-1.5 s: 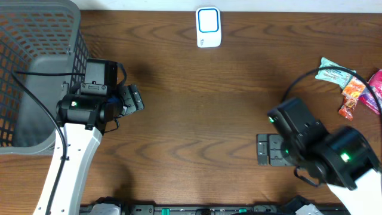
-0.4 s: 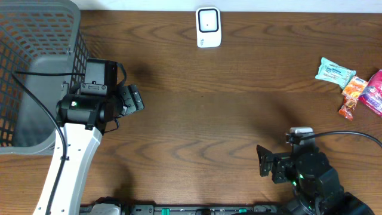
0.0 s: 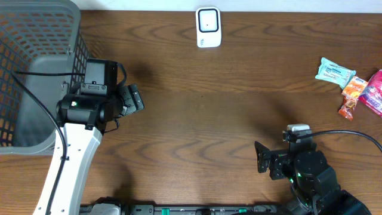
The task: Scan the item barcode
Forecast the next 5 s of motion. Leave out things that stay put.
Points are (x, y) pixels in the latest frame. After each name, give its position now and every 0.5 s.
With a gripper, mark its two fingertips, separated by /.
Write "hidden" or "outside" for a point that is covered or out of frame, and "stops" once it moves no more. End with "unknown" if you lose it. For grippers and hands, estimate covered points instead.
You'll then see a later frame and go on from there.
robot's right gripper: (256, 143)/(289, 138) (262, 140)/(295, 136) (262, 137)/(295, 133) (268, 142)/(301, 138) (263, 132)/(295, 127) (263, 124)/(295, 119) (267, 124)/(298, 120) stops

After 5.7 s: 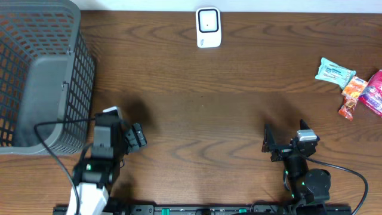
robot's left gripper: (115, 133)/(139, 127) (112, 137)/(137, 132) (113, 123)/(141, 125) (105, 119)/(133, 121) (102, 120)/(131, 122) stops

